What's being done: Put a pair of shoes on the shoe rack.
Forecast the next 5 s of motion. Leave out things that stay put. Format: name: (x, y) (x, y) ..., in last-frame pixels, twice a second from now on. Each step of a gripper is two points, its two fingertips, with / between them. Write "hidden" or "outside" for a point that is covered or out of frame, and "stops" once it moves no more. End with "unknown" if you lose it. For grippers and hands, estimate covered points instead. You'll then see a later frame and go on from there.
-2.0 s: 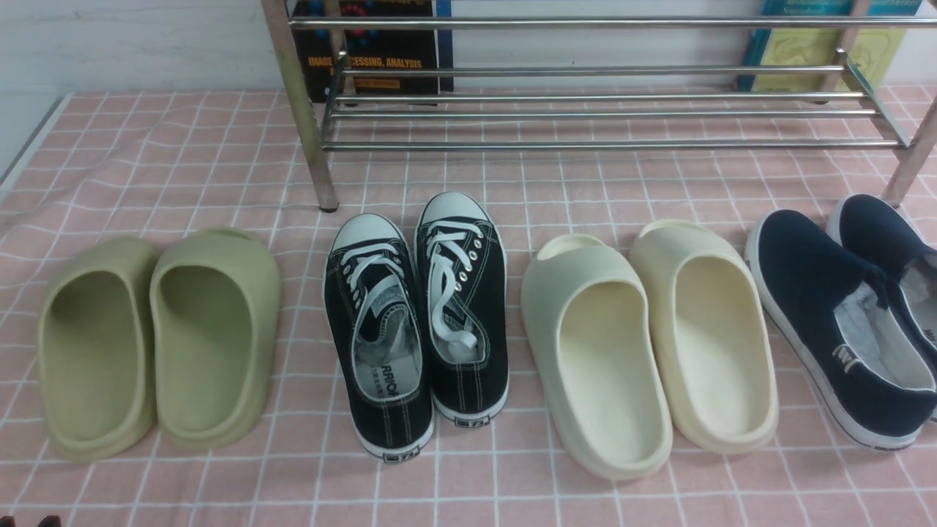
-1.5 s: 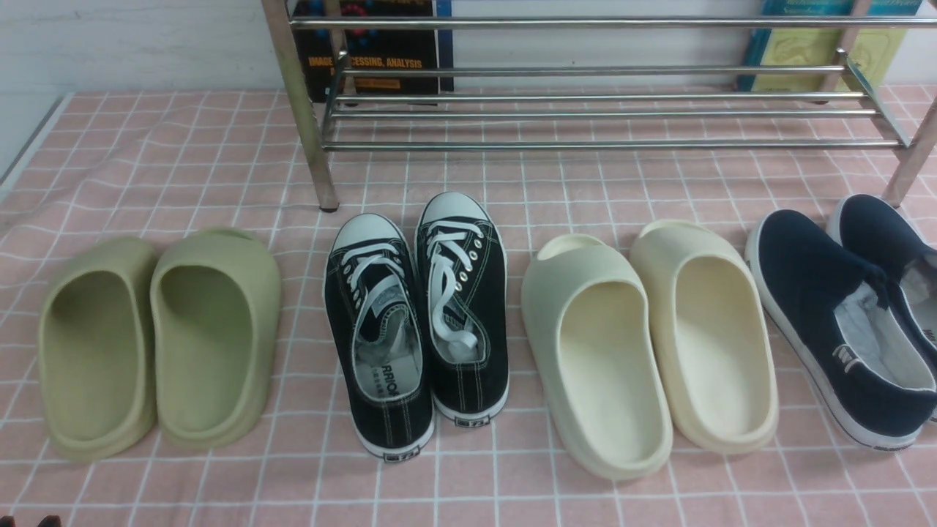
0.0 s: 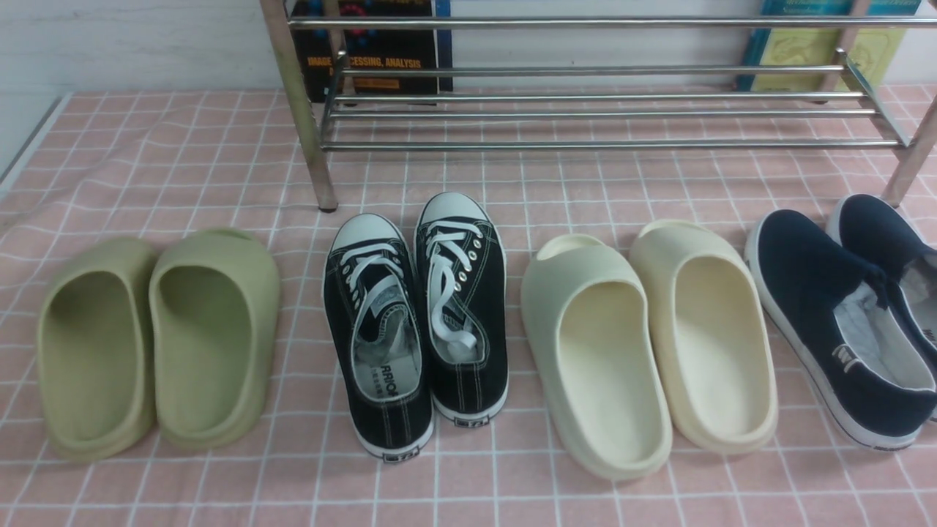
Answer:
black lace-up sneaker: (378, 335) (378, 335) (378, 335) (376, 324) (372, 294) (367, 136) (374, 131) (380, 125) (380, 125) (376, 127) (381, 133)
black robot gripper: outside outside (235, 386)/(303, 365) (304, 348)/(383, 326) (331, 309)/(366, 297) (322, 158)/(360, 145) (331, 149)/(366, 138) (339, 140)/(372, 131) (335, 136)/(369, 128) (322, 135)/(359, 126) (269, 95)/(351, 88)

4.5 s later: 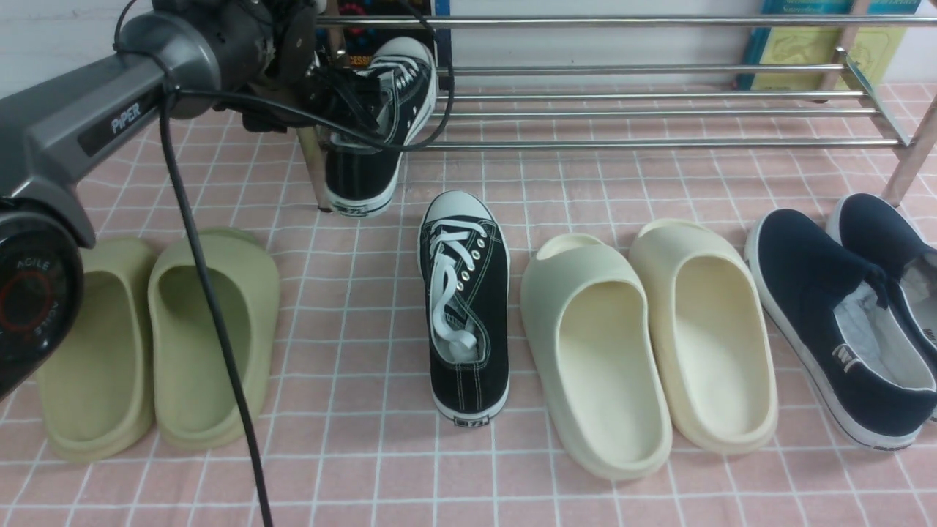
black lace-up sneaker: (376, 127) (381, 133) (385, 139) (385, 139) (385, 139) (385, 140) (419, 114) stops
black robot gripper: (322, 135)/(359, 126) (269, 95)/(351, 88) (275, 108)/(346, 86) (304, 197)/(359, 165) (315, 213)/(363, 192) (320, 214)/(359, 199) (345, 156)/(381, 137) (356, 138)/(394, 116) (331, 101)/(398, 59) (398, 230)/(466, 196) (413, 293)/(480, 274)

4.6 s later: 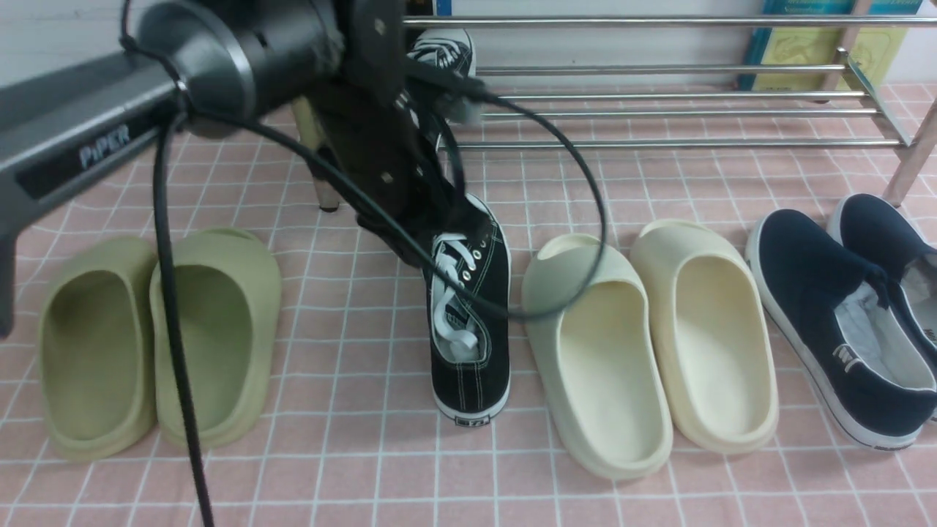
black lace-up sneaker: (466, 307) (466, 307) (467, 307) (490, 239) (503, 143) (492, 103) (490, 102) (490, 104) (495, 101) stops
black robot gripper: (416, 265)/(483, 234) (412, 300)/(479, 284) (420, 327)/(474, 318) (440, 269)/(475, 255) (457, 168)/(490, 154) (447, 126)/(479, 114) (441, 120)/(473, 107) (404, 47)/(444, 29) (433, 125)/(469, 108) (455, 170)/(490, 153) (449, 102)/(493, 82)

